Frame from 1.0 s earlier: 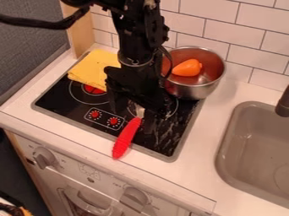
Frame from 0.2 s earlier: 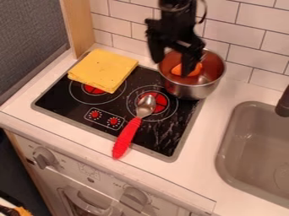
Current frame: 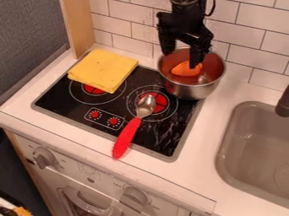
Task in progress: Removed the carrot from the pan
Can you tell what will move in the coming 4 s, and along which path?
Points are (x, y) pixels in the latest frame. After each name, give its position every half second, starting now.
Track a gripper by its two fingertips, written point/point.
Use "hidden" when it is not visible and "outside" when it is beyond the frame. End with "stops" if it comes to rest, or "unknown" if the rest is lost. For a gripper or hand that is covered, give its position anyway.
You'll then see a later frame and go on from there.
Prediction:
orange carrot: (187, 69) (187, 68) (188, 67) (186, 71) (176, 75) (151, 81) (127, 87) (106, 94) (101, 109)
steel pan: (191, 73) (187, 72) (186, 72) (186, 72) (187, 72) (189, 73) stops
black gripper: (168, 55)/(194, 68) (172, 59)/(196, 71) (178, 64)/(202, 78) (178, 68)/(200, 81) (168, 73)/(189, 84) (144, 79)/(165, 89) (119, 84)/(141, 94) (98, 92)/(121, 101) (90, 106)/(114, 116)

